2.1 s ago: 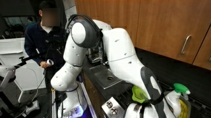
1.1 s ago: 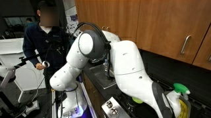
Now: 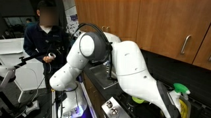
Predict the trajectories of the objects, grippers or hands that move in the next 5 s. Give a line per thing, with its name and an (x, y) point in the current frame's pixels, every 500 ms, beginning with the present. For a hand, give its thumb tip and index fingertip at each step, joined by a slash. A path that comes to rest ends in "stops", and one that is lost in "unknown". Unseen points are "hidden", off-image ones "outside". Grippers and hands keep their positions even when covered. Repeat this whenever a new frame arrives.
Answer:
white VR controller: (51, 57) (51, 58) (50, 59) (50, 60) (50, 60) (50, 59) (50, 60) (49, 61) (52, 60) (58, 59) (58, 59)
human hand: (49, 57)/(52, 60) (49, 59)/(51, 61) (48, 60)/(50, 63) (48, 60)/(50, 63) (48, 60)/(50, 63) (48, 60)/(51, 62) (48, 60)/(51, 62) (47, 60)/(50, 62) (50, 59)/(52, 61) (56, 58)/(57, 60) (57, 58)/(58, 60)

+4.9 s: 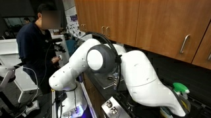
white VR controller: (59, 58) (56, 59) (56, 62) (56, 64) (57, 63) (56, 63) (53, 63) (54, 61) (55, 58) (56, 59) (53, 61)
human hand: (58, 58)/(59, 60) (55, 59)/(56, 61) (55, 62)/(56, 64) (54, 64)/(56, 67) (56, 63)/(58, 65) (54, 62)/(56, 65) (51, 62)/(53, 66) (52, 60)/(53, 63) (53, 58)/(54, 61) (54, 59)/(55, 62) (51, 60)/(53, 64)

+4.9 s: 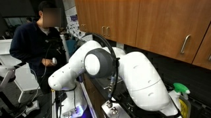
white VR controller: (53, 61) (53, 60) (54, 60) (56, 59) (57, 57) (58, 56) (59, 55) (61, 53) (61, 52) (49, 60) (48, 59)
human hand: (51, 61)/(53, 64) (51, 60)/(53, 63) (52, 59)/(54, 63) (54, 58)/(56, 61) (55, 57)/(58, 60) (56, 57)/(59, 59) (57, 56)/(60, 58) (60, 53)/(61, 55) (61, 52)/(62, 54) (47, 60)/(49, 63) (46, 59)/(48, 62)

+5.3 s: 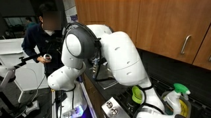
white VR controller: (47, 58) (47, 60) (49, 64) (47, 66) (46, 67) (46, 67) (47, 66) (48, 66) (58, 59) (60, 57) (58, 58)
human hand: (45, 58)/(48, 61) (44, 61)/(48, 63) (46, 64)/(49, 67) (44, 67)/(46, 69) (43, 67)/(45, 70) (44, 67)/(46, 70) (44, 67)/(47, 69) (45, 67)/(48, 69) (56, 60)/(59, 63) (59, 58)/(61, 60) (57, 59)/(59, 61)

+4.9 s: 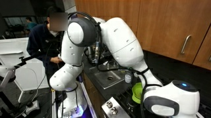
white VR controller: (60, 57) (54, 61) (50, 64) (47, 66) (44, 67) (44, 67) (44, 68) (44, 68) (44, 68) (45, 69) (46, 71)
human hand: (59, 58)/(61, 60) (52, 61)/(54, 64) (48, 64)/(50, 67) (44, 66)/(46, 69) (41, 67)/(44, 70) (42, 68)/(44, 71) (41, 68)/(44, 71) (42, 69)/(44, 71) (41, 69)/(44, 71) (42, 70)/(44, 73) (43, 71)/(45, 74)

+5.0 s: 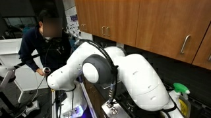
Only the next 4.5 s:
white VR controller: (46, 71) (47, 70) (49, 69) (50, 68) (53, 66) (57, 64) (57, 63) (53, 64) (47, 65) (41, 66)
human hand: (43, 71)/(45, 74) (44, 70)/(46, 73) (46, 69)/(47, 71) (47, 67)/(48, 70) (51, 65)/(52, 68) (55, 63)/(56, 67) (55, 63)/(56, 66) (51, 64)/(52, 67) (44, 65)/(46, 68) (39, 66)/(41, 69)

